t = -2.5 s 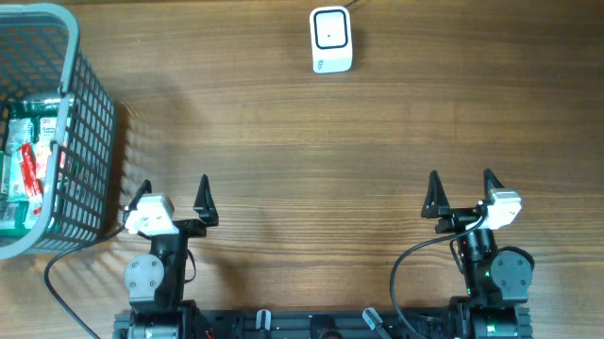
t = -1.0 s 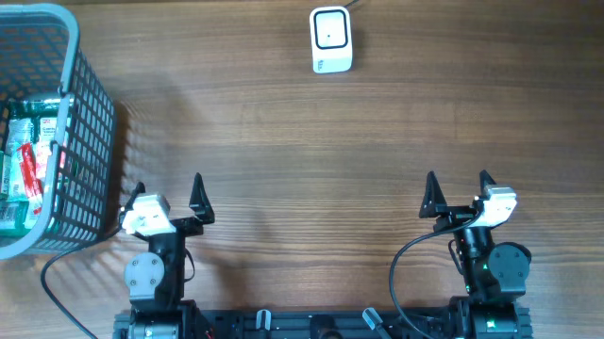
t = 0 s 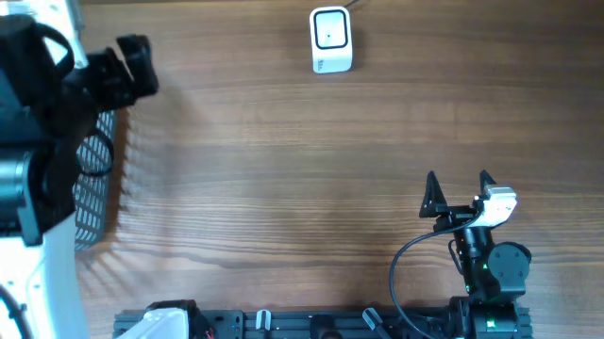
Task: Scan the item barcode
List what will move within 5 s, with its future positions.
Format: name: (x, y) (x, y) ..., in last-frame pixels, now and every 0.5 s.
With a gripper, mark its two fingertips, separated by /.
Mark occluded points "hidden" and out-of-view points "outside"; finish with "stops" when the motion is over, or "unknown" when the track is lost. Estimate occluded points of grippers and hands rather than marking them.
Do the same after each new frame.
green-lidded jar: hidden (73, 171) (73, 171) (73, 171) (73, 171) (73, 171) (109, 165) (201, 150) (294, 134) (354, 147) (392, 177)
robot's left gripper: (70, 51)/(138, 34) outside outside/(37, 127) (28, 177)/(67, 142) (44, 177)/(80, 142) (56, 179)/(84, 151) (57, 169)/(73, 153) outside (233, 82)/(258, 76) (363, 146)/(386, 147) (386, 169)/(409, 174)

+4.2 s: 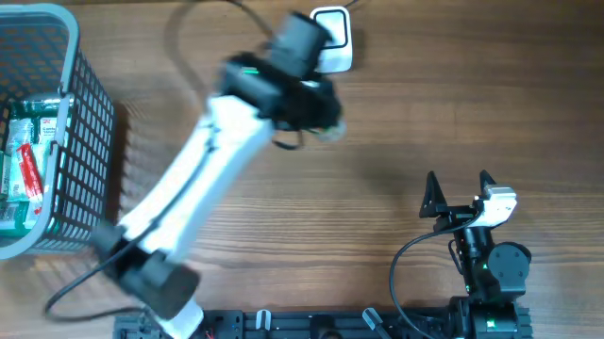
green-lidded jar: (330, 128) (370, 159) (392, 179) (391, 180) stops
robot's left gripper: (305, 110)/(329, 108) (375, 163)/(397, 167) (378, 171)/(417, 180) (385, 155)/(415, 162) (374, 162)/(408, 173) (381, 170)/(395, 176) (347, 153)/(359, 156) (321, 176)/(354, 179) (125, 53)/(183, 35) outside outside/(25, 134)

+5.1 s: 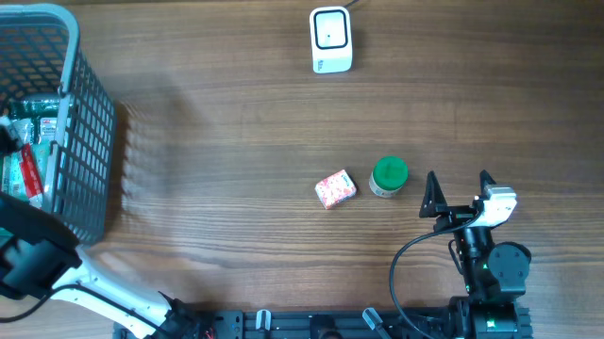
red stick sachet: (30, 176) (38, 177) (49, 176) (70, 169) (74, 170) (73, 170) (72, 171) (65, 180) (54, 189) (49, 184) (53, 164)
small teal pouch: (27, 173) (29, 173) (33, 171) (46, 163) (48, 162) (48, 162) (47, 162) (40, 171) (31, 178) (26, 170) (24, 147)
large green and white bag: (38, 166) (38, 166) (39, 165) (42, 164) (42, 164) (42, 165) (42, 166) (40, 167) (40, 168) (44, 166) (55, 162)
robot's left gripper: outside/(22, 144) outside/(33, 154) (5, 173)/(51, 160) (39, 156)/(80, 143) (47, 164)/(88, 152) (40, 165)/(84, 154) (31, 165)/(77, 156) (19, 167)/(67, 158) (18, 180)/(61, 164) (43, 168)/(48, 165) (26, 144)/(31, 140)

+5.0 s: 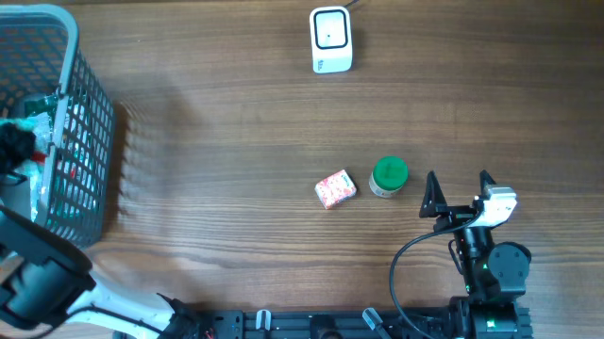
red stick sachet: (53, 164) (154, 143) (274, 168) (312, 193) stops
small teal pouch: (24, 147) (129, 119) (259, 153) (286, 176) stops
slim green and white box: hidden hidden hidden (268, 162) (272, 156) (275, 151) (275, 151) (275, 151) (275, 151) (275, 151) (277, 155)
large green and white bag: (55, 162) (57, 160) (59, 158) (59, 158) (59, 158) (59, 158) (59, 156) (48, 142) (43, 120) (123, 92) (242, 120)
robot's left gripper: (26, 144)/(31, 140) outside (257, 148)/(264, 147) (265, 158)/(307, 157) (247, 138)/(295, 138) outside (40, 153)/(83, 133) (61, 160)/(77, 153) outside (141, 76)/(141, 76) (255, 114)/(256, 114)

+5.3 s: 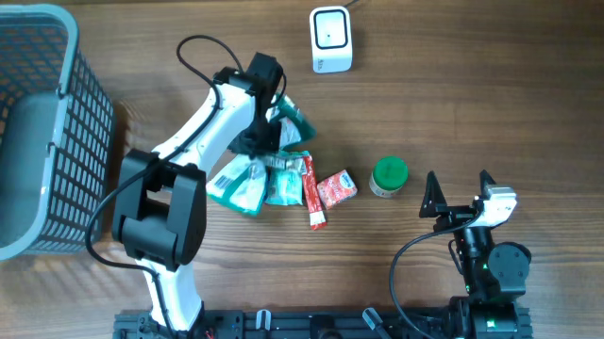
slim green and white box: (280, 162) (267, 172) stops
large green and white bag: (261, 154) (213, 157) stops
robot's left gripper: (258, 155)/(259, 156) (217, 148)/(252, 152) (207, 119)/(254, 113) (216, 127)/(260, 112) (180, 135)/(218, 110) stops
robot's right gripper: (432, 172)/(480, 172) (432, 172)/(480, 172) (432, 172)/(480, 172) (432, 172)/(480, 172) (432, 172)/(480, 171) (428, 172)/(465, 174) (432, 146)/(479, 146) (394, 161)/(437, 170) (371, 174)/(416, 181) (375, 171)/(408, 177) (371, 173)/(412, 183)

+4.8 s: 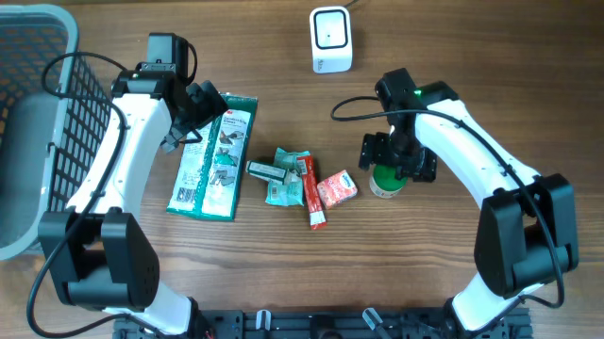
green-lidded jar: (388, 176) (385, 169) (384, 160) (383, 157) (387, 159) (385, 157) (375, 153) (349, 153) (372, 67) (340, 18) (330, 10)
robot's right gripper: (369, 168)/(413, 178) (376, 173)/(405, 181) (368, 149)/(408, 161) (369, 143)/(406, 154) (371, 150)/(406, 161) (372, 151)/(405, 162) (349, 147)/(374, 163) (321, 140)/(338, 167) (367, 68)/(397, 75) (321, 8)/outside outside

